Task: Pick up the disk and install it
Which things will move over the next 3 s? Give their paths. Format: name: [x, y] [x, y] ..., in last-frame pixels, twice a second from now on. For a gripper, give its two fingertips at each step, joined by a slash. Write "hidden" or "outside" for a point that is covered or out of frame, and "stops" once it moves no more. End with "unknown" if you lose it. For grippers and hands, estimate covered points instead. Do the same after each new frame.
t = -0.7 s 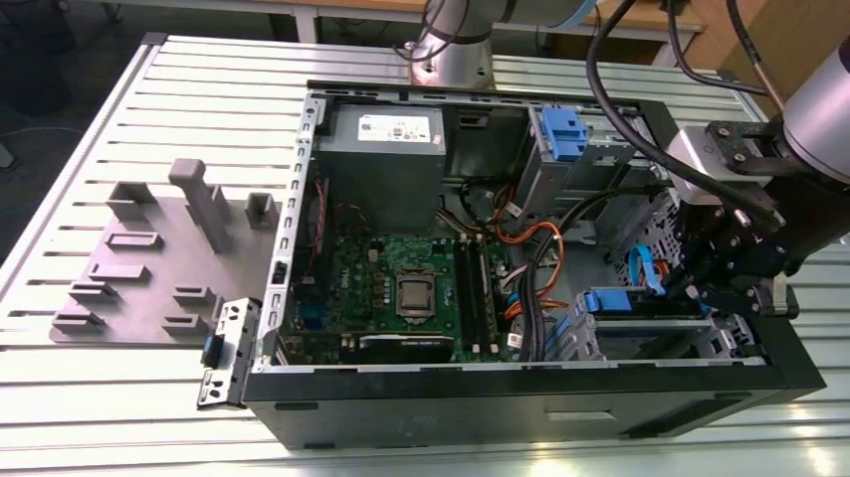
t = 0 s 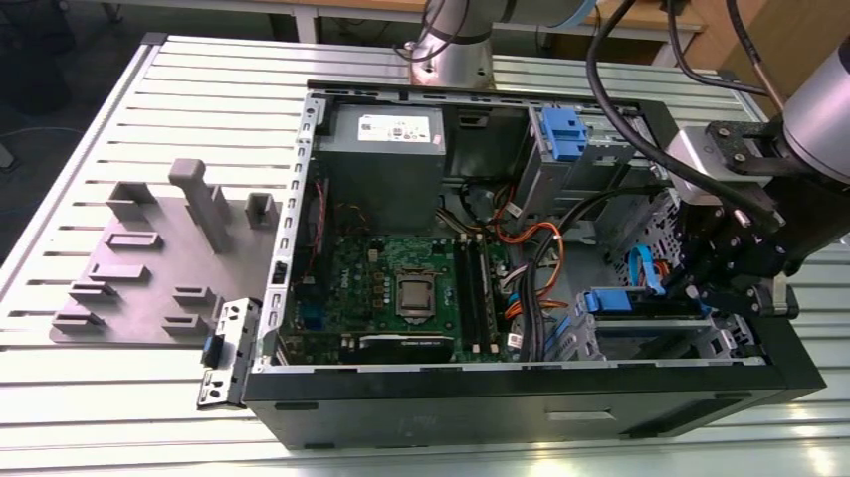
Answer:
gripper: [679, 289]/[682, 296] [679, 289]/[682, 297] [677, 286]/[684, 300] [682, 281]/[688, 296] [691, 271]/[698, 286] stops

